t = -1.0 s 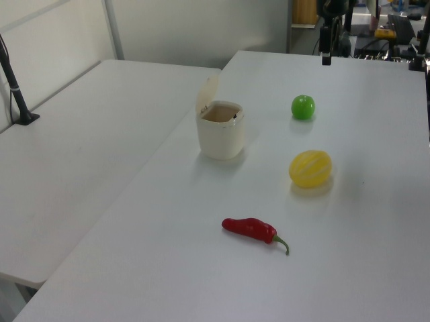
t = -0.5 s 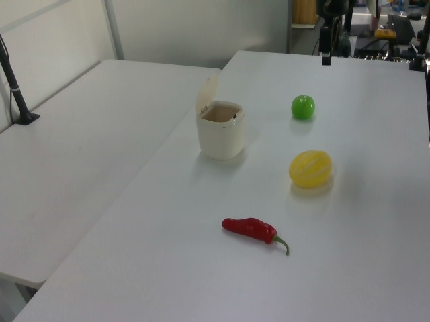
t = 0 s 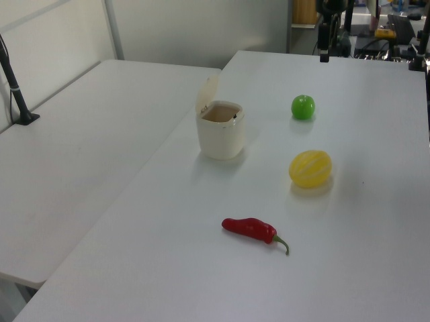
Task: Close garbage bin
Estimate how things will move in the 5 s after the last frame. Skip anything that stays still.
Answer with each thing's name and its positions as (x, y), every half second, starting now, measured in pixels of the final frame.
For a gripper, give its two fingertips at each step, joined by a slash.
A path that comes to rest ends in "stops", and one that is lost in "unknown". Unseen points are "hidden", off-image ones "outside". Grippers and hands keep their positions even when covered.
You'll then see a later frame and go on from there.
gripper: (332, 47)/(324, 62) (331, 43)/(323, 57) (330, 48)/(324, 58) (325, 56)/(325, 56) (300, 54)/(300, 54) (255, 57)/(255, 57) (221, 60)/(221, 60) (206, 62)/(206, 62) (201, 70)/(201, 70) (201, 73)/(201, 73) (207, 82)/(207, 82)

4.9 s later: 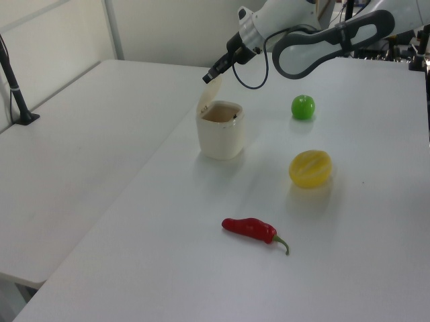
gripper: (206, 80)/(206, 80) (216, 90)/(216, 90) (222, 99)/(222, 99) (223, 110)/(223, 110) (224, 113)/(224, 113) (225, 115)/(225, 115) (225, 115)/(225, 115) (225, 115)/(225, 115) (230, 108)/(230, 108) (259, 85)/(259, 85) (306, 66)/(306, 66)

